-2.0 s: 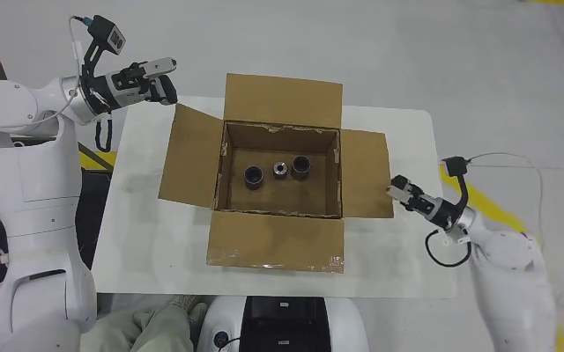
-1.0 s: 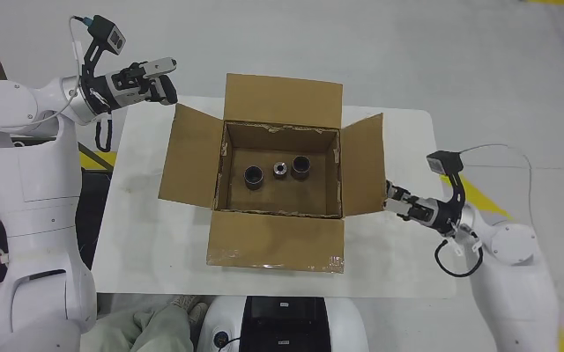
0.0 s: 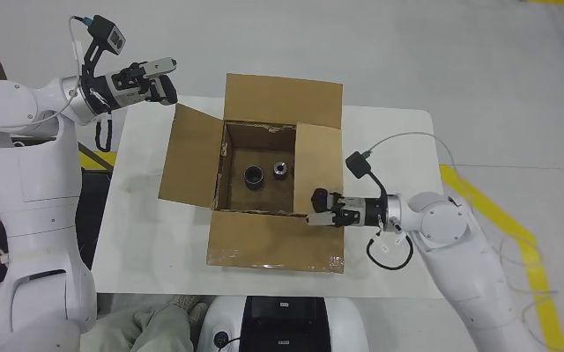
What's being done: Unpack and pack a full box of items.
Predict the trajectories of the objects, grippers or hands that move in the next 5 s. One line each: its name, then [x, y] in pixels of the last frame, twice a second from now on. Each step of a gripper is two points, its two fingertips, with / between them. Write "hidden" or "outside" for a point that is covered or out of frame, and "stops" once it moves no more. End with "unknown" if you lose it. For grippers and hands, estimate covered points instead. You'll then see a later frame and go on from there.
brown cardboard box: [267, 172] [267, 172] [267, 172] [267, 172] [267, 172] [267, 172] [268, 172] [275, 172] stops
robot's left gripper: [181, 87]/[172, 62] [181, 87]/[172, 62] [181, 87]/[172, 62] [181, 87]/[172, 62] [175, 89]/[168, 62] [173, 110]/[180, 89] [190, 111]/[195, 92] [216, 102]/[211, 85] [251, 117]/[258, 107] [263, 135]/[280, 134] [259, 141]/[283, 145]
robot's right gripper: [308, 221]/[313, 198] [315, 217]/[317, 193] [375, 192]/[368, 179] stops

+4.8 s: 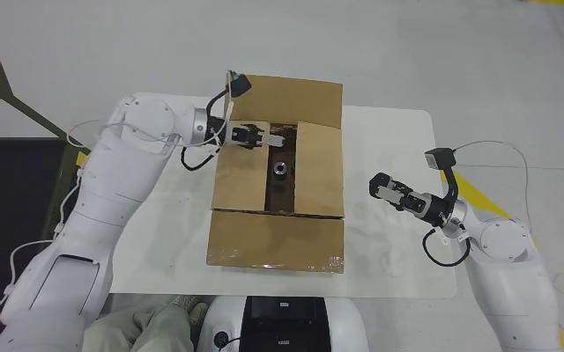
brown cardboard box: [279, 172] [279, 172] [279, 172] [279, 172] [279, 172] [279, 172] [279, 174] [279, 181] [279, 191] [279, 196] [279, 196]
robot's left gripper: [261, 139]/[283, 142] [259, 136]/[280, 138] [233, 97]/[249, 85] [210, 92]/[228, 71] [222, 96]/[243, 72] [233, 89]/[245, 56] [236, 82]/[232, 42] [240, 85]/[224, 43] [250, 111]/[237, 69] [242, 126]/[229, 84] [238, 139]/[232, 101]

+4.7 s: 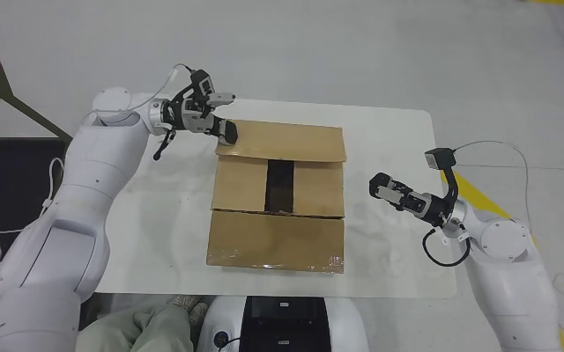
brown cardboard box: [279, 196] [279, 196] [279, 196] [279, 196] [279, 196] [279, 196] [279, 188] [280, 174] stops
robot's right gripper: [378, 191]/[371, 181] [378, 191]/[371, 181] [378, 191]/[371, 181] [373, 196]/[366, 199] [351, 226]/[348, 234] [337, 241]/[332, 249] [353, 238]/[332, 241] [356, 225]/[334, 222] [350, 202]/[337, 197] [345, 178]/[340, 174] [341, 161]/[337, 163]

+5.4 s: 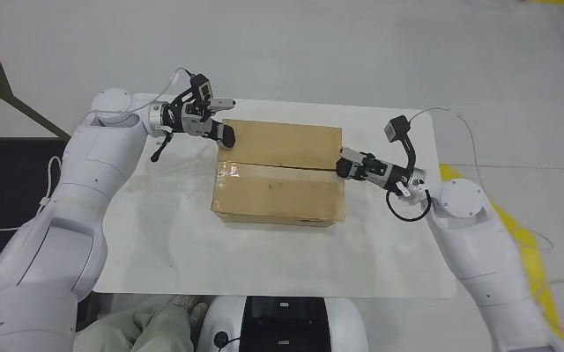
robot's left gripper: [238, 139]/[232, 101] [238, 139]/[232, 101] [239, 133]/[232, 96] [224, 128]/[204, 90] [217, 142]/[191, 105] [210, 145]/[187, 114] [211, 145]/[183, 115] [195, 166]/[155, 148] [187, 182]/[159, 167] [198, 178]/[179, 161] [193, 162]/[165, 148]

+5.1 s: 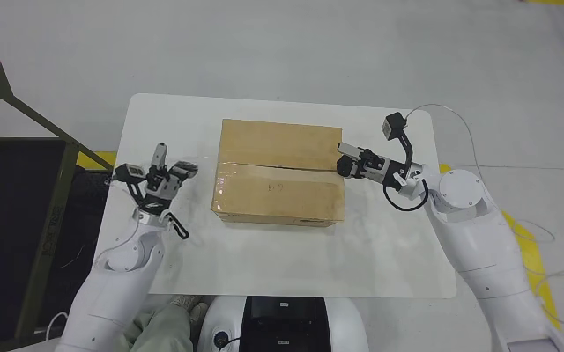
clear tape strip: [190, 165] [189, 152] [199, 146] [216, 145] [232, 148] [233, 148] [227, 146] stops
robot's left gripper: [191, 158]/[160, 146] [187, 145]/[150, 136] [199, 133]/[161, 128] [233, 135]/[201, 134] [271, 147]/[254, 149] [275, 148]/[263, 150] [205, 132]/[183, 131] [166, 129]/[140, 116] [164, 133]/[139, 119] [164, 133]/[139, 119] [152, 122]/[126, 105]

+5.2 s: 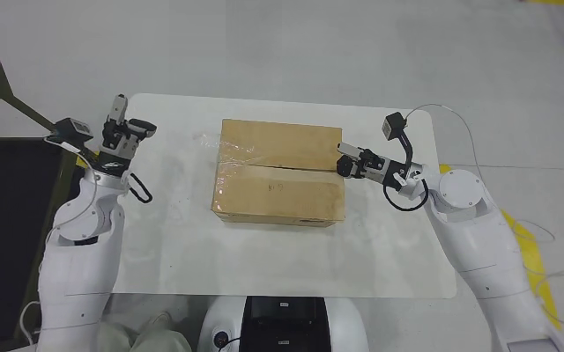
robot's right gripper: [339, 145]/[339, 164] [339, 145]/[339, 164] [324, 145]/[328, 159] [291, 133]/[315, 134] [272, 135]/[306, 127] [263, 139]/[299, 123] [228, 143]/[267, 111] [215, 151]/[250, 115] [209, 156]/[232, 126] [213, 143]/[220, 134] [212, 133]/[212, 133]

